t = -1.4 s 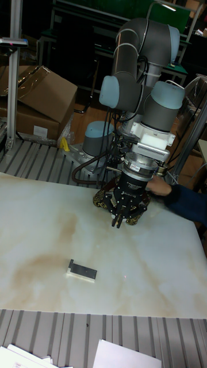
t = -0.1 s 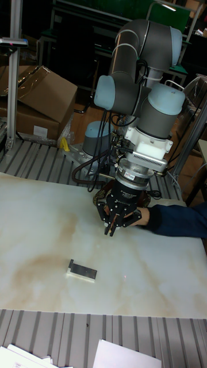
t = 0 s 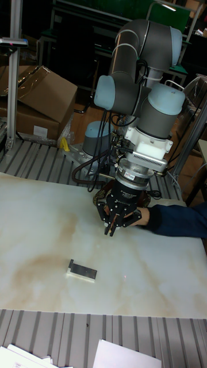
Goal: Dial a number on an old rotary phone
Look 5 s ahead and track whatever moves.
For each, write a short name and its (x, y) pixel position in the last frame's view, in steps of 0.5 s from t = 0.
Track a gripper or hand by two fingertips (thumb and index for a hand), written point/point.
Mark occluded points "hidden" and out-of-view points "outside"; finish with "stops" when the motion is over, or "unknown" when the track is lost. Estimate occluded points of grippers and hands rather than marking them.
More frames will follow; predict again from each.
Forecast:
wooden stick: (114, 223) (113, 224) (112, 225) (112, 226) stops
black two-finger gripper: (106, 234)/(111, 236) (106, 233)/(113, 235) (106, 232)/(114, 235) (106, 232)/(115, 235) (105, 234)/(114, 236) (104, 232)/(113, 235) (104, 231)/(113, 233) (104, 231)/(112, 234) (104, 233)/(112, 235) stops
human hand: (113, 226)/(105, 210) (114, 226)/(108, 213) (115, 225)/(110, 216) (116, 225)/(112, 218) (116, 226)/(112, 219) stops

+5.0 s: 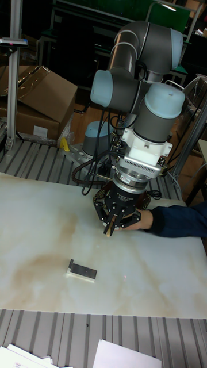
wooden stick: (111, 227) (117, 218) (123, 210) (125, 204) (123, 203) (120, 203) (120, 202) (119, 200) (119, 197) (119, 193) (119, 193)
black two-finger gripper: (105, 233)/(111, 236) (111, 226)/(117, 228) (117, 218)/(123, 220) (120, 213)/(126, 214) (117, 212)/(123, 213) (115, 211)/(121, 213) (114, 210)/(120, 212) (113, 209)/(119, 210) (113, 206)/(119, 208) (114, 202)/(119, 204) (113, 202)/(119, 204)
human hand: (115, 229)/(112, 221) (114, 190)/(106, 179) (112, 152)/(101, 137) (118, 130)/(105, 115) (135, 136)/(123, 122) (151, 141)/(142, 130) (148, 154)/(139, 144) (137, 174)/(129, 165) (133, 182)/(124, 174) stops

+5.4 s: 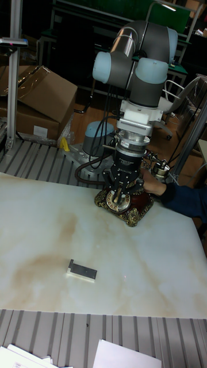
wooden stick: (119, 193) (119, 193) (120, 192) (120, 192) (119, 192) (120, 193) (122, 195) (123, 197) (124, 199) (123, 201) (122, 204)
black two-finger gripper: (113, 202)/(119, 203) (114, 201)/(120, 203) (114, 201)/(120, 202) (114, 200)/(120, 202) (114, 200)/(120, 202) (115, 201)/(121, 202) (117, 203)/(122, 205) (119, 205)/(124, 207) (119, 207)/(125, 209) (117, 209)/(123, 212) (116, 212)/(122, 214)
human hand: (134, 182)/(125, 174) (134, 183)/(125, 174) (134, 183)/(125, 174) (134, 183)/(125, 174) (134, 183)/(125, 174) (134, 183)/(125, 174) (135, 183)/(125, 174) (135, 183)/(125, 174) (135, 184)/(124, 174) (134, 184)/(123, 175) (133, 185)/(121, 176)

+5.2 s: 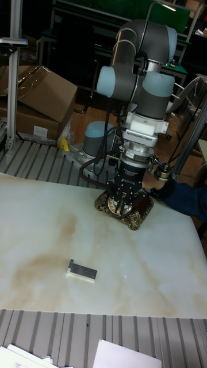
wooden stick: (121, 204) (122, 196) (122, 192) (122, 193) (121, 194) (121, 196) (122, 198) (122, 199) stops
black two-finger gripper: (115, 212)/(121, 214) (116, 204)/(122, 206) (116, 200)/(122, 202) (116, 201)/(122, 203) (115, 203)/(121, 204) (115, 204)/(121, 206) (116, 206)/(122, 208) stops
human hand: (133, 185)/(121, 176) (133, 185)/(118, 177) (132, 185)/(116, 178) (132, 186)/(116, 179) (132, 186)/(116, 179) (132, 186)/(116, 179) (133, 187)/(116, 180) (133, 187)/(116, 180) (133, 188)/(116, 180) stops

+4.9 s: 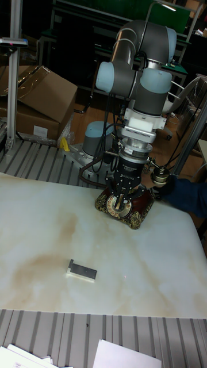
wooden stick: (121, 200) (123, 201) (125, 202) (126, 202) (128, 206) (128, 208) stops
black two-finger gripper: (115, 207)/(121, 209) (117, 208)/(122, 210) (119, 209)/(124, 212) (120, 210)/(126, 212) (122, 214)/(127, 216) (122, 216)/(128, 218) stops
human hand: (134, 188)/(117, 179) (135, 188)/(118, 178) (137, 188)/(119, 178) (138, 188)/(120, 177) stops

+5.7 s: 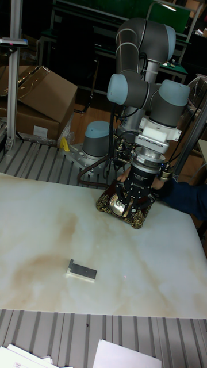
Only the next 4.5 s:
wooden stick: (129, 208) (129, 209) (130, 210) (127, 213) (123, 215) (119, 215) (114, 215) (116, 223) (119, 233) (122, 241)
black two-finger gripper: (123, 215)/(128, 218) (123, 216)/(129, 219) (123, 217)/(129, 220) (120, 221)/(126, 223) (116, 222)/(122, 225) (112, 223)/(118, 225) (107, 223)/(113, 225) (105, 220)/(111, 222) (104, 217)/(109, 218) (102, 214)/(108, 215)
human hand: (139, 187)/(117, 179) (140, 187)/(118, 179) (140, 187)/(118, 179) (140, 187)/(119, 180) (139, 187)/(120, 179) (138, 186)/(120, 178) (137, 185)/(121, 177) (137, 184)/(122, 176) (137, 184)/(123, 175) (136, 184)/(125, 175)

